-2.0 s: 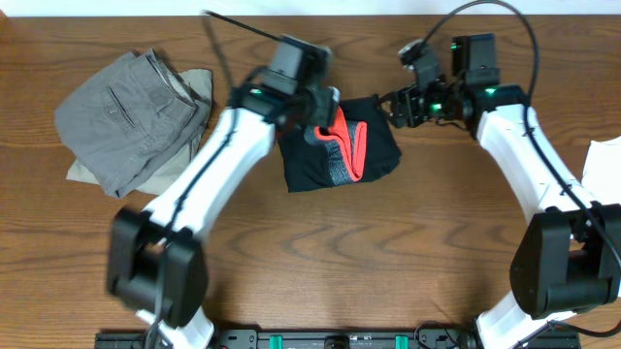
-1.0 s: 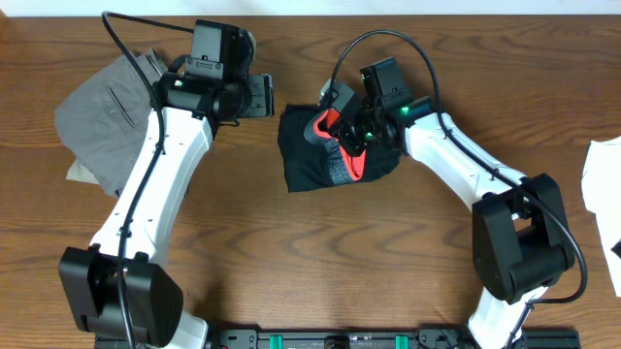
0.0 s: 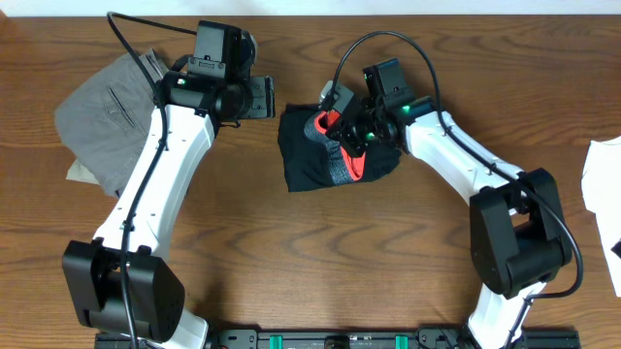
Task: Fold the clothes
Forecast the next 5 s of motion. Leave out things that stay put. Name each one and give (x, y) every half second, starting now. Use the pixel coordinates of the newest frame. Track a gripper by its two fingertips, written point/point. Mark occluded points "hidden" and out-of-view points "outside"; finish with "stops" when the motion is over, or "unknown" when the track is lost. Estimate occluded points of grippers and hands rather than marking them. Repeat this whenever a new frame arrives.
black shorts with red and grey waistband: (337, 145) (348, 141) (355, 139) (356, 139) (356, 139) (356, 139) (360, 138) (367, 138) (363, 137) (299, 123) (169, 88)
robot's left gripper: (241, 97)/(271, 97) (239, 98)/(274, 98) (237, 110)/(276, 109) (265, 120)/(301, 121) (301, 152)/(327, 151) (285, 146)/(321, 140) (315, 145)/(344, 136) (342, 144)/(359, 140) (353, 145)/(356, 144) (292, 93)/(294, 93) (163, 91)/(165, 90)
robot's right gripper: (327, 133)/(327, 133) (367, 107)/(367, 107) (382, 128)/(383, 127) (376, 110)/(381, 108) (364, 129)/(364, 129) (365, 135)/(365, 135) (365, 135)/(365, 135) (367, 134)/(367, 134) (373, 137)/(373, 137) (412, 84)/(412, 84) (412, 82)/(412, 82)

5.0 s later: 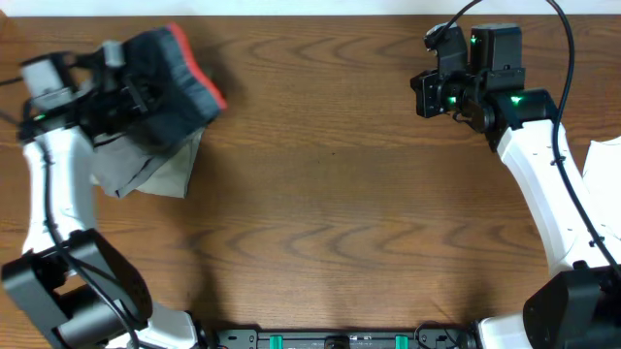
black shorts with red and grey waistband: (169, 88) (146, 128) stops
robot's left gripper: (163, 91)/(165, 90) (94, 159)/(129, 134) (57, 153)/(103, 126) (73, 193)/(143, 183) (73, 209)/(141, 194) (73, 209)/(141, 194) (89, 168)/(157, 164) (147, 202)/(201, 200) (160, 206)/(209, 203) stops
robot's right gripper: (412, 82)/(412, 82) (412, 82)/(412, 82) (406, 76)/(411, 75) (445, 110)/(510, 77) (464, 141)/(536, 109) (452, 193)/(513, 168) (451, 218)/(509, 195) stops

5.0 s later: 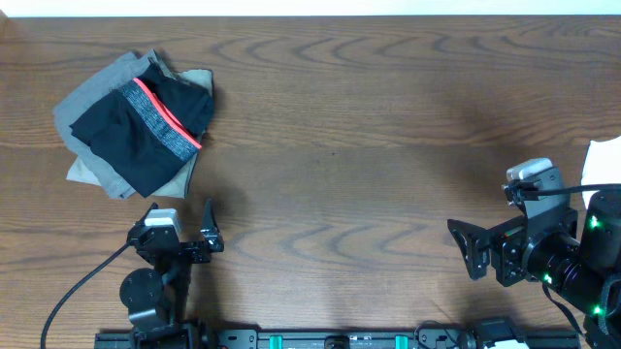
robot's right gripper: (451, 219)/(509, 195) (451, 215)/(510, 192) (439, 196)/(496, 165) (438, 218)/(491, 199) (424, 221)/(472, 198) stops

